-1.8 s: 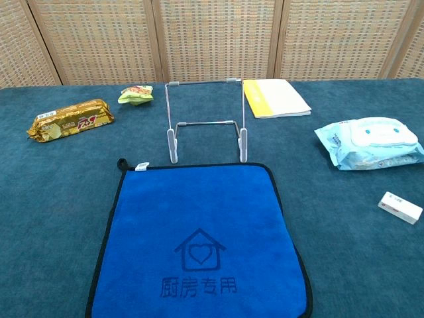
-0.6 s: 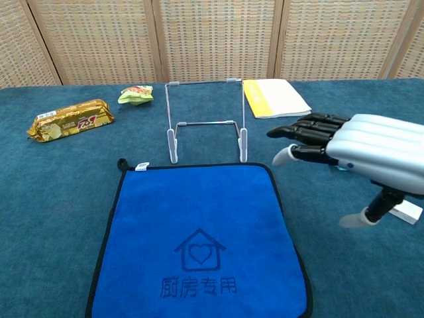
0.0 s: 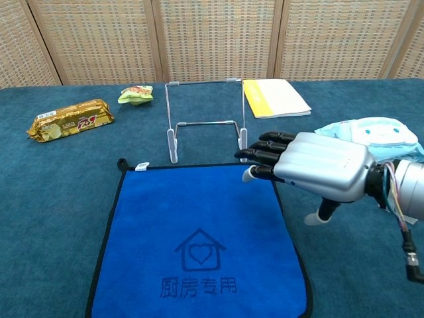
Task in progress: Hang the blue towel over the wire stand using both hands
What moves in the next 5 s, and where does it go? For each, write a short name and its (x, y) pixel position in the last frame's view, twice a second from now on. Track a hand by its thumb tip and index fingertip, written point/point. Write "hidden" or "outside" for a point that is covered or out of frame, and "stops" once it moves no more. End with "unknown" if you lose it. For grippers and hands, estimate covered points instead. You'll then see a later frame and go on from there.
left robot hand: outside outside outside outside outside outside (23, 201)/(59, 152) (74, 218)/(113, 178) (98, 226)/(134, 189) (110, 230)/(145, 194) (119, 231)/(154, 198)
right robot hand: (305, 221)/(244, 180) (301, 225)/(240, 191) (293, 228)/(236, 199) (270, 216)/(241, 205) (270, 215)/(250, 210) (270, 213)/(255, 209) (273, 207)/(257, 203) stops

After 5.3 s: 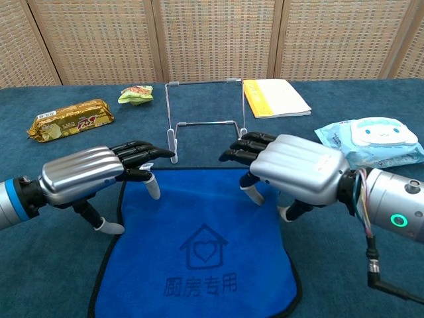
blue towel: (199, 240) (202, 240) (205, 240) (208, 230) (212, 188) (211, 121) (201, 69) (201, 62) (206, 69) (209, 89) (210, 102)
left robot hand: (124, 230)/(158, 198) (134, 211)/(158, 197) (136, 209)/(144, 206) (136, 197)/(143, 193) (136, 147)/(146, 140) (142, 71)/(151, 62) (144, 3)/(151, 0) (150, 5)/(156, 2) (151, 20)/(156, 12) (147, 47)/(154, 39) (143, 64)/(148, 57)
right robot hand: (278, 208)/(262, 203) (279, 211)/(264, 205) (282, 208)/(267, 203) (284, 193)/(268, 187) (279, 138)/(259, 129) (272, 54)/(251, 47) (262, 3)/(246, 0) (256, 9)/(244, 3) (261, 30)/(250, 20) (267, 53)/(255, 44) (271, 70)/(260, 61)

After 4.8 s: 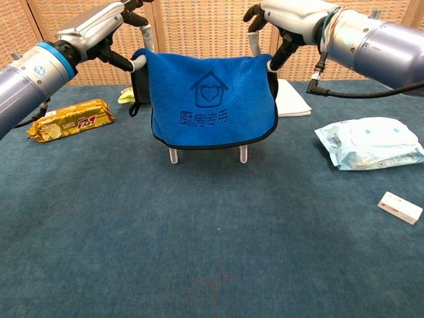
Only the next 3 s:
blue towel: (209, 99) (210, 107) (209, 111) (204, 117) stops
left robot hand: (145, 60)/(150, 52) (140, 71)/(145, 64) (138, 77)/(142, 71) (137, 95)/(149, 44) (125, 98)/(139, 26) (78, 96)/(87, 14) outside
right robot hand: (268, 65)/(257, 56) (275, 77)/(264, 68) (274, 79)/(262, 70) (275, 93)/(252, 48) (284, 94)/(255, 32) (353, 95)/(324, 17) outside

